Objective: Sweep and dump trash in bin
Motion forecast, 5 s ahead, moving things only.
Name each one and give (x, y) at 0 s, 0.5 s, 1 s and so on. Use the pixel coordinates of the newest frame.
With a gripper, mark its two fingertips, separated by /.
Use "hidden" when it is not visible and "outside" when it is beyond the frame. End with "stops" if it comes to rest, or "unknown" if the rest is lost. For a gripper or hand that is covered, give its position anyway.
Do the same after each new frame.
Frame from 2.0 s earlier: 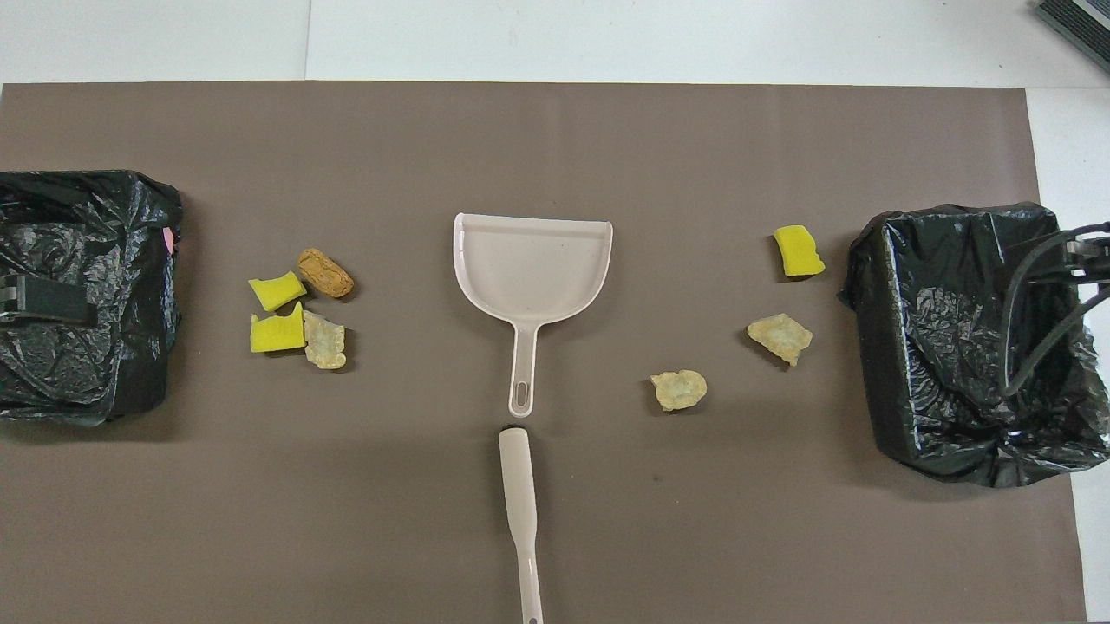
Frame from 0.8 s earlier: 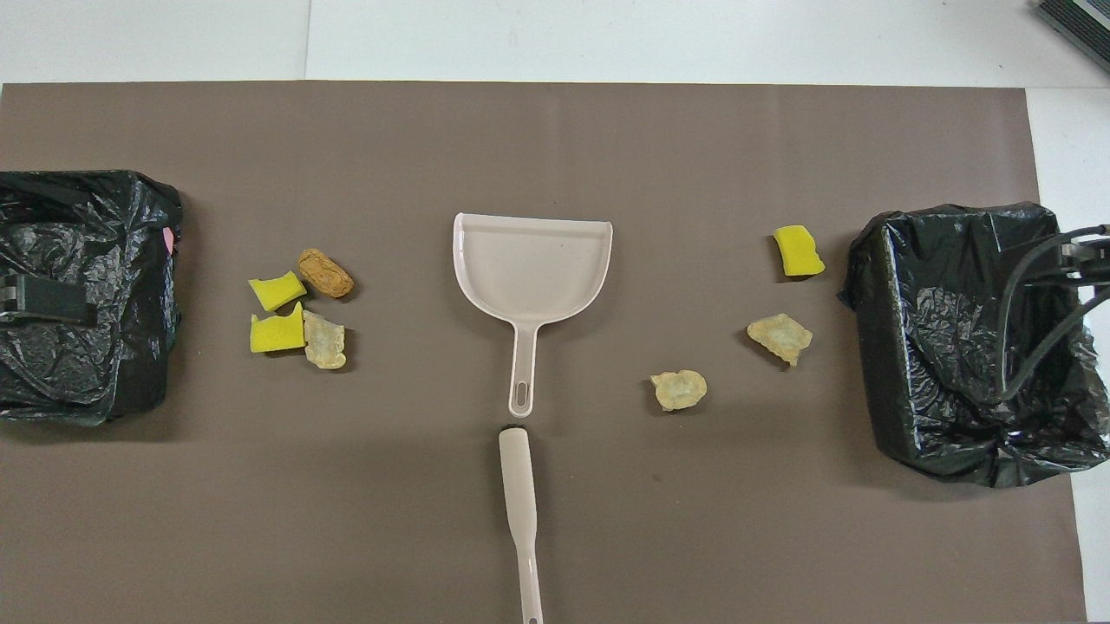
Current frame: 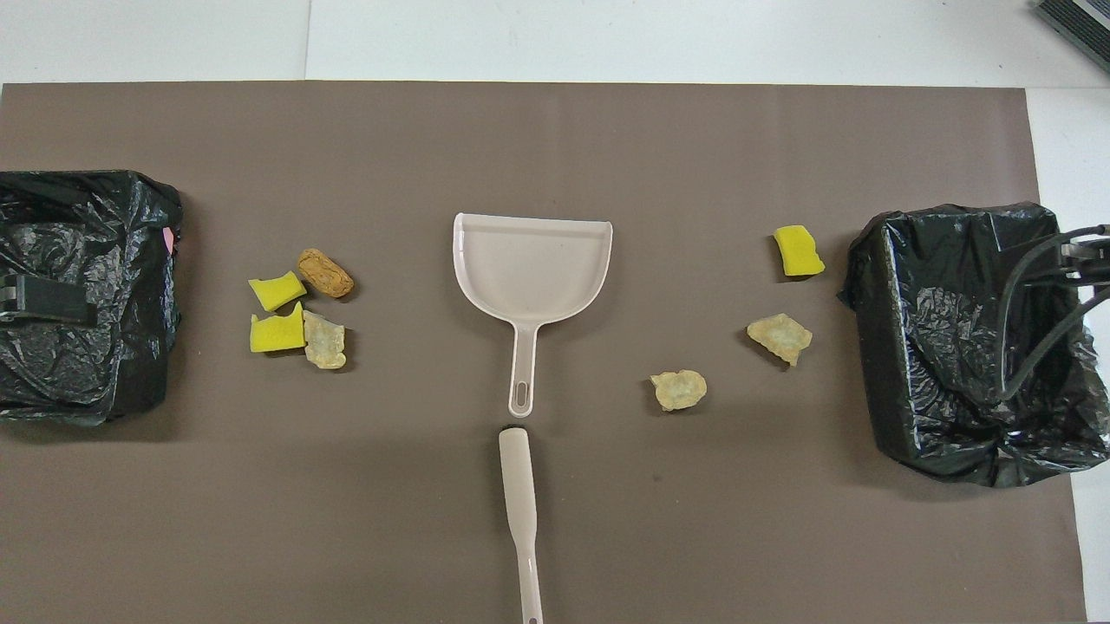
robot's left gripper: (82, 315)/outside (82, 315)/outside (82, 315)/outside (82, 315)/outside (110, 315)/(7, 325) (204, 342)/(103, 339) (397, 476)/(305, 469) (521, 555)/(441, 553) (553, 571)/(484, 575) (562, 584)/(496, 586) (560, 580)/(505, 582)
robot's right gripper: (1094, 288)/(999, 281) (1094, 288)/(999, 281) (1094, 288)/(999, 281) (1094, 288)/(999, 281) (1094, 288)/(999, 281) (1098, 289)/(1003, 282) (1063, 299)/(971, 298) (907, 276)/(828, 284) (831, 272)/(757, 278) stops

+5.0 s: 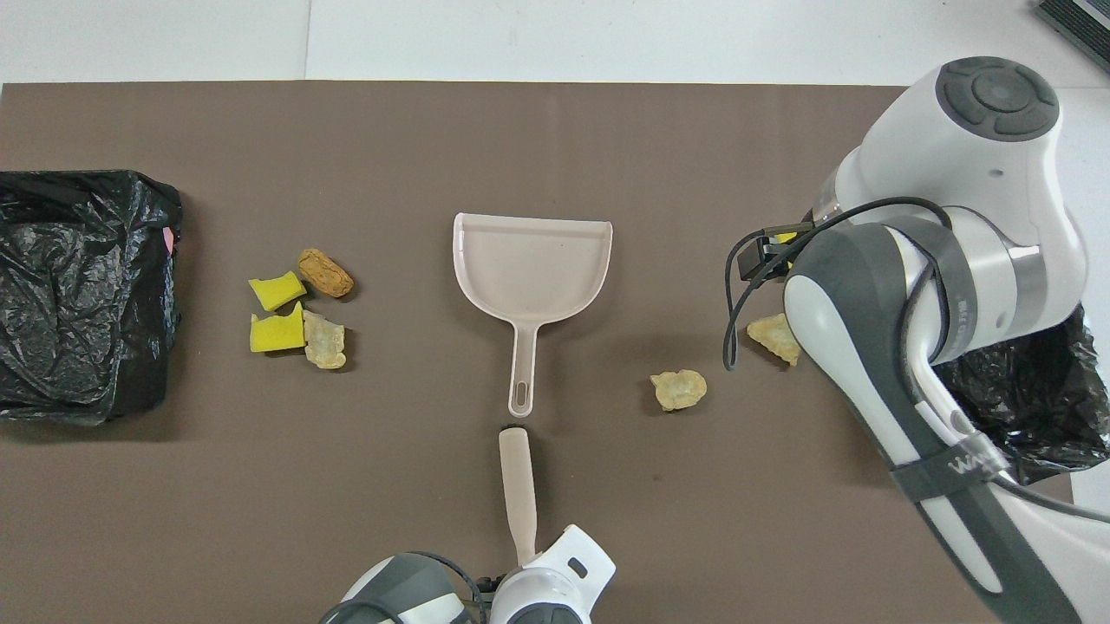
beige dustpan: (531, 284) (531, 284) (531, 284) (531, 284) (531, 284) (531, 284) (531, 284) (535, 287) (537, 313) (540, 340) (524, 344)
beige hand brush: (522, 529) (514, 527) (432, 489) (288, 406) (210, 289) (230, 287) (248, 314) (252, 301) (254, 314) (279, 357) (381, 381)
yellow-green sponge piece: (276, 289) (276, 289) (276, 289) (276, 289) (276, 289) (276, 289) (279, 303) (307, 306) (317, 307) (320, 307) (400, 308)
yellow sponge piece: (277, 331) (277, 331) (277, 331) (277, 331) (277, 331) (277, 331) (282, 336) (308, 347) (319, 350) (325, 350) (408, 354)
brown oval nugget: (324, 272) (324, 272) (324, 272) (324, 272) (324, 272) (324, 272) (324, 272) (332, 272) (335, 272) (335, 272) (353, 269)
pale food scrap: (324, 341) (324, 341) (324, 341) (324, 341) (324, 341) (324, 341) (327, 343) (353, 350) (364, 352) (370, 352) (436, 340)
robot's left gripper: (559, 580)/(506, 582) (525, 577)/(507, 578) (456, 565)/(436, 565) (284, 467)/(262, 465) (203, 340)/(181, 337) (226, 336)/(207, 333) (242, 368)/(223, 365) (284, 366)/(265, 366) (241, 361)/(221, 364) (284, 412)/(266, 414) (395, 426)/(377, 429)
robot's right gripper: (829, 274)/(755, 280) (830, 274)/(755, 280) (795, 274)/(720, 277) (673, 303)/(603, 296) (563, 349)/(498, 338) (557, 366)/(505, 360) (545, 374)/(522, 373) (599, 357)/(576, 367) (631, 354)/(620, 375) (646, 332)/(644, 355) (619, 332)/(618, 355)

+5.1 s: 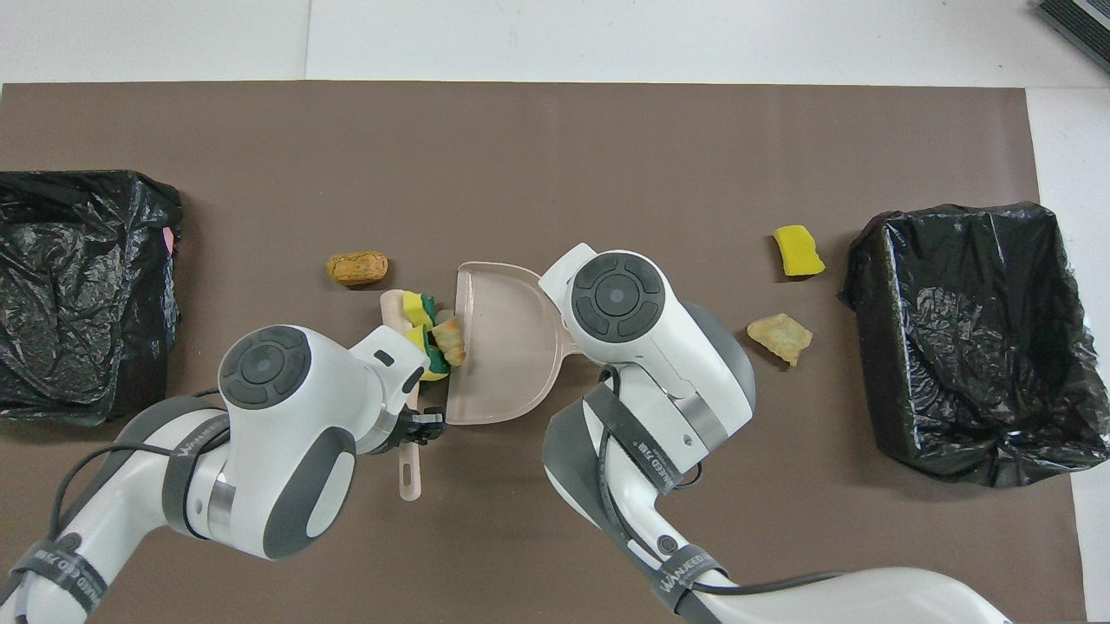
beige dustpan: (520, 343) (510, 343) (510, 343) (510, 343) (509, 340) (509, 333) (539, 316) (634, 275) (794, 265) (994, 298) (1069, 329)
beige hand brush: (402, 385) (435, 380) (318, 295) (285, 279) (334, 316) (389, 354) (394, 363) (353, 346) (403, 401) (481, 460) (506, 481)
yellow-green sponge piece: (416, 309) (483, 285) (484, 284) (484, 284) (494, 285) (514, 287) (555, 272) (649, 226) (804, 215) (998, 251) (997, 279)
yellow sponge piece: (425, 355) (503, 379) (505, 380) (505, 380) (499, 377) (489, 372) (516, 357) (614, 322) (774, 316) (976, 349) (991, 373)
brown oval nugget: (357, 269) (357, 269) (357, 269) (362, 270) (400, 283) (465, 303) (530, 300) (622, 257) (775, 249) (963, 283) (956, 315)
pale food scrap: (449, 338) (466, 324) (470, 326) (470, 326) (484, 329) (513, 336) (560, 326) (659, 283) (819, 273) (1019, 300) (998, 324)
robot's left gripper: (417, 432)/(399, 435) (452, 432)/(434, 434) (306, 345)/(286, 344) (262, 321)/(245, 316) (343, 383)/(327, 377) (419, 434)/(402, 427) (374, 414)/(353, 409) (347, 392)/(325, 395) (429, 462)/(407, 463) (504, 515)/(484, 515) (523, 534)/(504, 535)
robot's right gripper: (617, 332)/(616, 355) (609, 331)/(609, 353) (609, 330)/(608, 352) (608, 330)/(607, 353) (605, 329)/(604, 351) (605, 327)/(603, 349) (613, 311)/(612, 333) (741, 257)/(741, 282) (937, 234)/(939, 261) outside outside

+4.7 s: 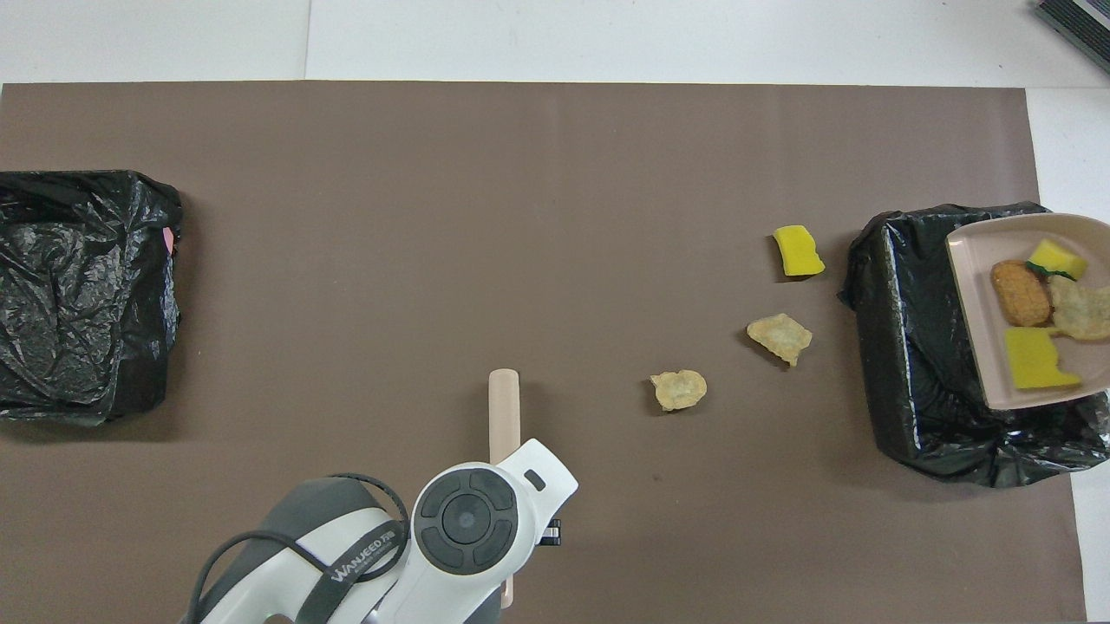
beige dustpan: (1054, 309) (1075, 337) (1102, 338) (998, 289) (869, 223) (726, 196) (591, 205) (534, 211) (525, 214) stops
yellow-green sponge piece: (1056, 262) (971, 287) (976, 308) hidden hidden (976, 309) stops
yellow sponge piece: (1037, 359) (971, 379) (980, 383) (980, 383) hidden (980, 383) stops
brown oval nugget: (1020, 293) (928, 325) (909, 323) hidden (909, 322) hidden (909, 322) stops
pale food scrap: (1080, 309) (961, 331) (949, 338) hidden hidden (950, 338) stops
robot's left gripper: (515, 532)/(495, 532) (521, 532)/(502, 533) (513, 533)/(493, 534) (528, 509)/(463, 515) (447, 378)/(379, 396) (321, 271)/(249, 288) (251, 213)/(178, 232) (239, 222)/(165, 237) (249, 222)/(174, 237) (334, 222)/(260, 232) (486, 206)/(418, 216)
robot's right gripper: outside outside outside outside (972, 304)/(950, 321) (779, 284)/(754, 290) (607, 297)/(584, 298) (534, 302)/(512, 300) (544, 301)/(485, 295) (533, 399)/(465, 394) (549, 511)/(483, 500)

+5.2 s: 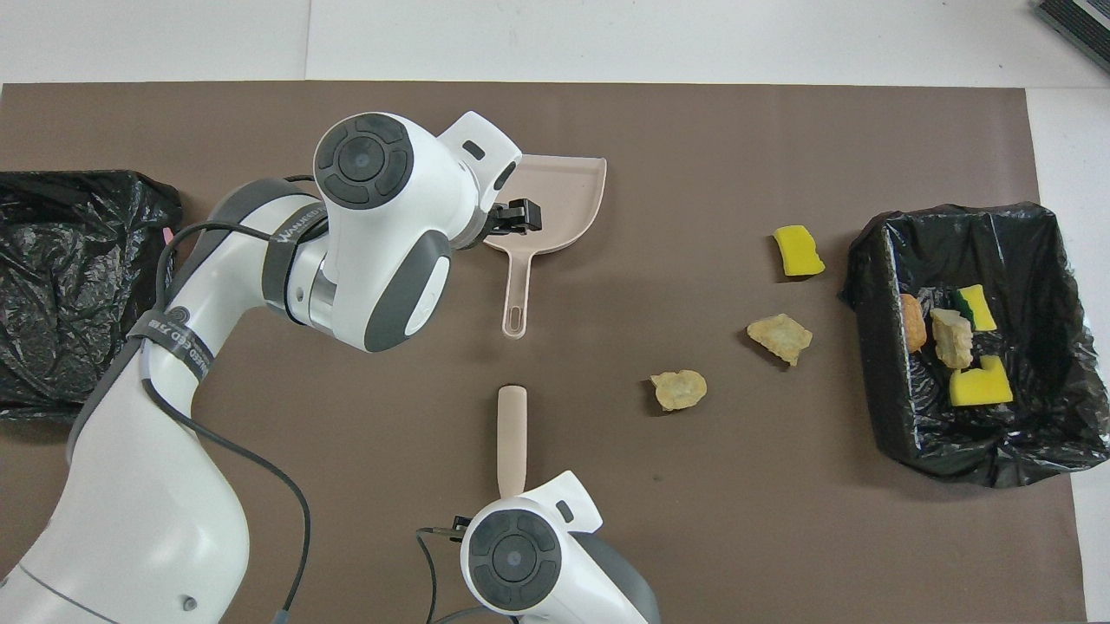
beige dustpan: (525, 217) (525, 217) (525, 217) (478, 181) (369, 199) (358, 301) (372, 373) (387, 399) (431, 409) (424, 383) (420, 372)
beige hand brush: (512, 487) (512, 487) (533, 482) (651, 437) (785, 368) (841, 327) (784, 337) (689, 366) (617, 390) (671, 423) (680, 440)
yellow sponge piece: (798, 251) (798, 251) (798, 251) (798, 251) (798, 251) (797, 250) (736, 265) (642, 292) (565, 318) (621, 337) (634, 343)
pale triangular food scrap: (780, 338) (780, 338) (780, 338) (780, 338) (780, 338) (780, 338) (752, 348) (678, 380) hidden (624, 397) (618, 398)
small pale food scrap: (678, 390) (678, 390) (678, 390) (678, 390) (678, 390) (678, 390) (673, 395) (648, 422) (626, 451) stops
robot's left gripper: (519, 224)/(453, 231) (550, 289)/(486, 289) (527, 292)/(500, 293) (464, 264)/(442, 259) (272, 263)/(253, 247) (241, 347)/(235, 325) (259, 415)/(255, 393) (271, 439)/(267, 417) (329, 443)/(326, 420) (325, 420)/(320, 398) (314, 409)/(308, 387)
robot's right gripper: (547, 542)/(482, 528) (534, 550)/(495, 541) (530, 536)/(511, 532) (646, 500)/(625, 495) (793, 431)/(772, 430) (884, 366)/(864, 371) (800, 385)/(782, 390) (711, 416)/(694, 421) (628, 433)/(610, 437) (694, 450)/(674, 452) (713, 514)/(694, 515)

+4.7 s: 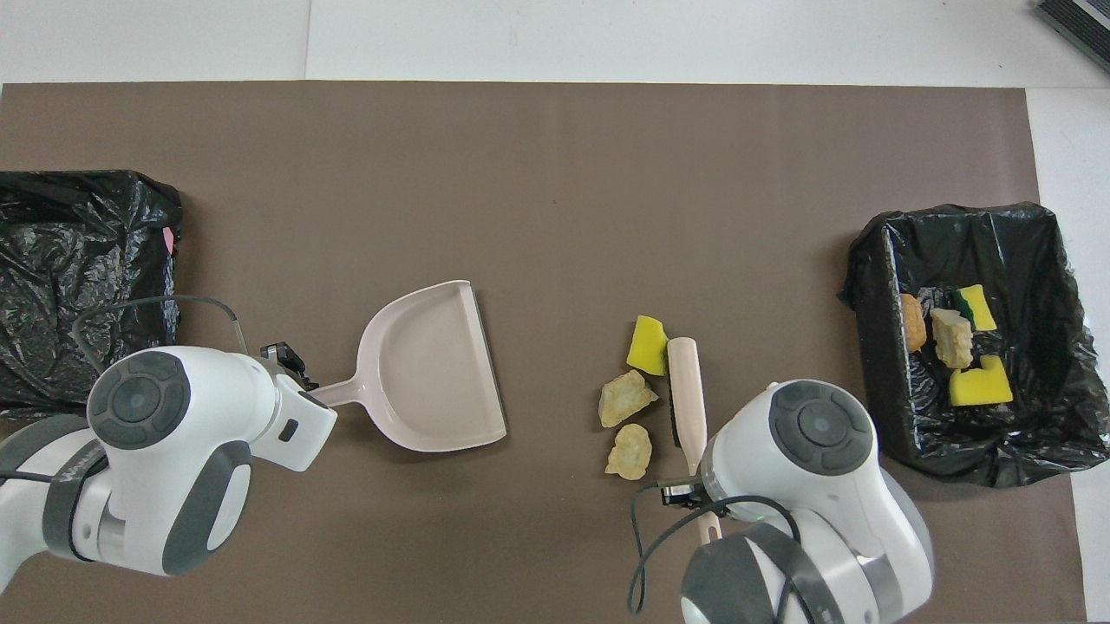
beige dustpan: (421, 371) (419, 372) (415, 382) (412, 391) (407, 383) (399, 366) (393, 375) (403, 386) (411, 391) (397, 364) (383, 351)
beige hand brush: (696, 439) (668, 441) (599, 435) (501, 420) (491, 436) (559, 484) (565, 505) (521, 480) (483, 454) (507, 443) (555, 361)
yellow sponge piece: (647, 345) (624, 341) (561, 332) (471, 328) (443, 318) (467, 296) (460, 306) (468, 310) (474, 311) (467, 291) (456, 281)
pale triangular food scrap: (624, 397) (612, 399) (555, 399) (468, 394) (431, 380) (437, 359) (433, 369) (431, 379) (426, 382) (400, 357) (381, 343)
small pale food scrap: (628, 452) (624, 452) (572, 449) hidden hidden (533, 432) (528, 432) (492, 410) (459, 384) (455, 357) (428, 340)
robot's left gripper: (316, 409)/(310, 387) (314, 410)/(308, 388) (311, 423)/(306, 402) (312, 434)/(307, 412) (307, 428)/(301, 407) (301, 420)/(293, 400) (286, 422)/(280, 401) (312, 437)/(307, 415) (314, 437)/(309, 416) (307, 430)/(298, 411) (301, 427)/(289, 411)
robot's right gripper: (711, 497)/(691, 499) (693, 505)/(675, 508) (620, 489)/(602, 491) (500, 479)/(481, 480) (468, 484)/(448, 485) (568, 551)/(547, 550) (577, 571)/(558, 570) (546, 548)/(527, 547) (471, 516)/(452, 514) (521, 513)/(501, 515) (579, 419)/(560, 423)

